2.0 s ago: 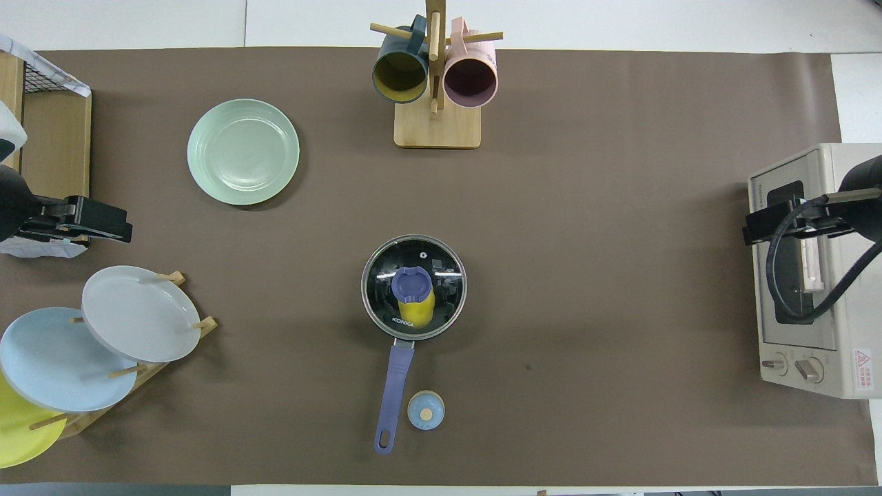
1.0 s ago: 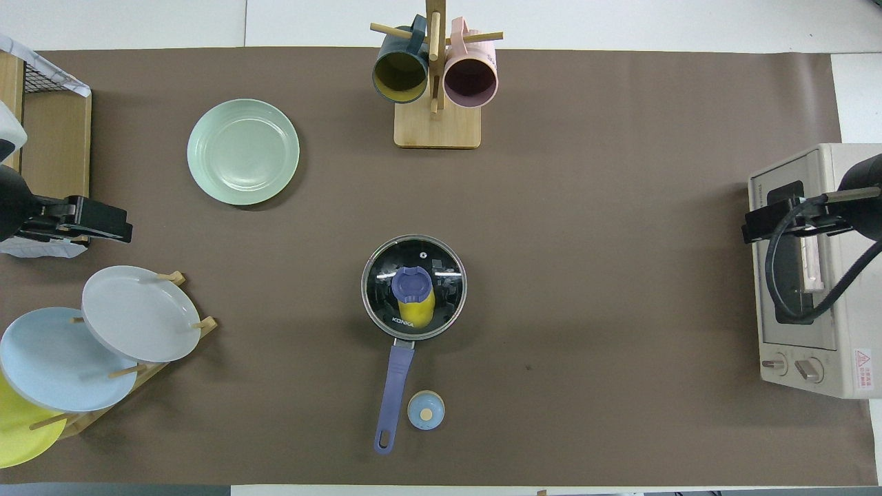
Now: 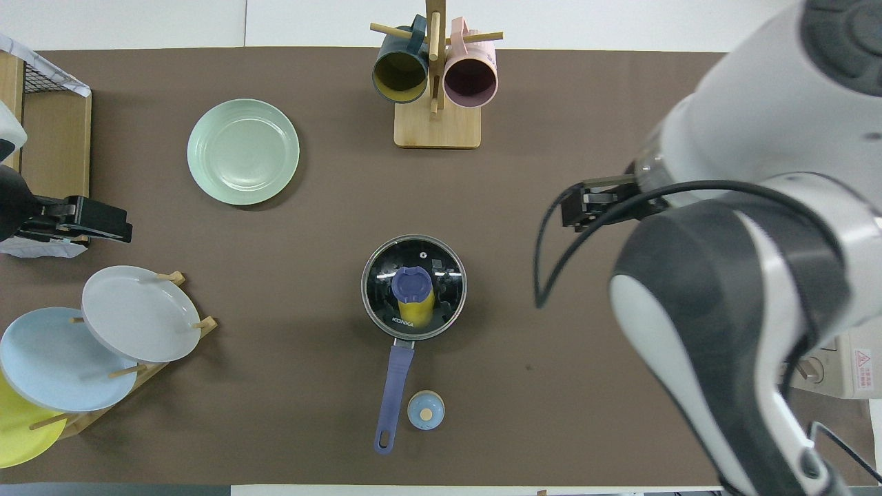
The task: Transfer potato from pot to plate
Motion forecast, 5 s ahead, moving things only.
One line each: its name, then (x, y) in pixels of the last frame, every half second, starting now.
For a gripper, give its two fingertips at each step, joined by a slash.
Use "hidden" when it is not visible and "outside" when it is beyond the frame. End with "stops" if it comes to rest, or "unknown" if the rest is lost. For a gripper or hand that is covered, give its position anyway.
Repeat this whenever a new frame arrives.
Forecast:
glass lid with blue knob: (413, 287) (413, 287) (413, 287) (413, 287) (413, 287) (413, 287) hidden hidden (498, 218) (530, 209) (585, 210)
robot's left gripper: (123, 231)/(47, 232) (123, 231)/(47, 232) (123, 231)/(47, 232) (123, 231)/(47, 232) (123, 231)/(47, 232) (123, 231)/(47, 232) (123, 231)/(47, 232) (119, 234)/(42, 235) (114, 238)/(34, 238) (285, 246)/(211, 250) (424, 269)/(365, 272)
robot's right gripper: (576, 222)/(507, 225) (447, 247)/(384, 245) (436, 268)/(378, 267) (440, 276)/(384, 276) (443, 283)/(389, 282) (440, 282)/(389, 281) (430, 286)/(392, 286) (438, 274)/(399, 274) (521, 211)/(479, 214) (572, 196)/(531, 201) (614, 198)/(574, 203)

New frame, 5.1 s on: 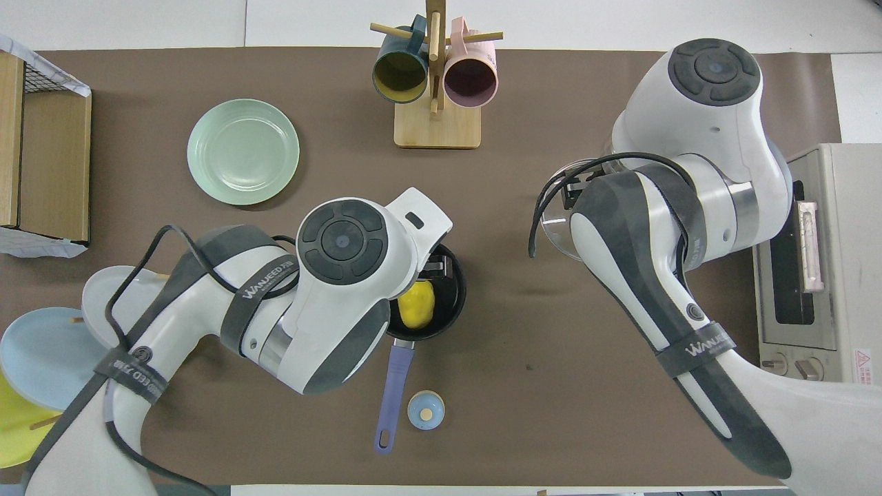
glass lid with blue knob: (593, 211) (624, 224) (653, 237) (672, 248) stops
yellow potato: (416, 300) (416, 300) (416, 300) hidden hidden hidden hidden (340, 232) (259, 170) (231, 144) (244, 154)
robot's left gripper: (429, 269)/(372, 271) (438, 281)/(387, 283) (434, 290)/(383, 293) (439, 300)/(389, 303) (440, 301)/(393, 305) (433, 302)/(401, 304) (433, 292)/(399, 295) (368, 229)/(330, 236) (250, 163)/(213, 167) (246, 147)/(213, 145) (256, 158)/(225, 155)
robot's right gripper: (618, 201)/(579, 206) (631, 219)/(594, 225) (676, 228)/(642, 236) (697, 240)/(664, 248) (692, 246)/(660, 254) (705, 235)/(660, 247) (726, 209)/(674, 223) (729, 202)/(676, 216) (746, 190)/(688, 203) (787, 202)/(721, 214) (814, 221)/(741, 230)

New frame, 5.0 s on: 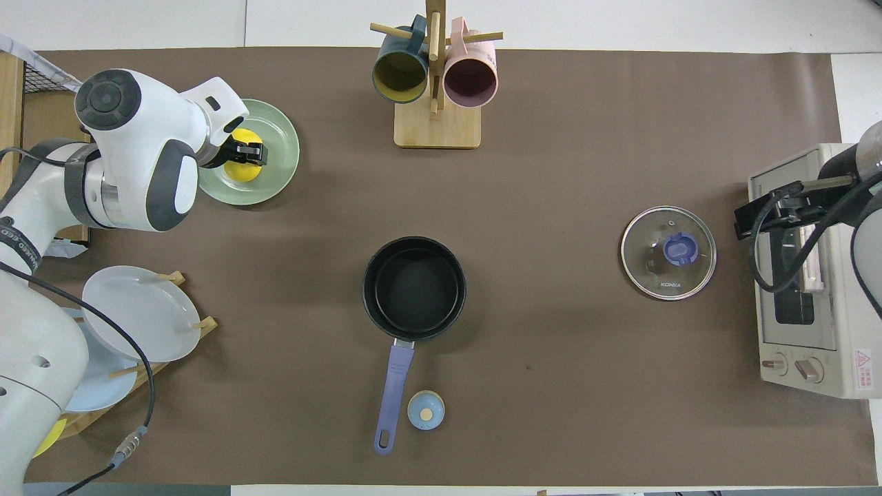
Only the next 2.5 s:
robot's left gripper: (256, 158)/(225, 155) (262, 159)/(214, 155) (220, 149)/(165, 148) (134, 172)/(62, 175) (99, 229)/(19, 234) (106, 221)/(29, 227)
robot's right gripper: (814, 221)/(741, 230) (831, 223)/(755, 231) (847, 219)/(767, 226) (839, 218)/(761, 224) stops

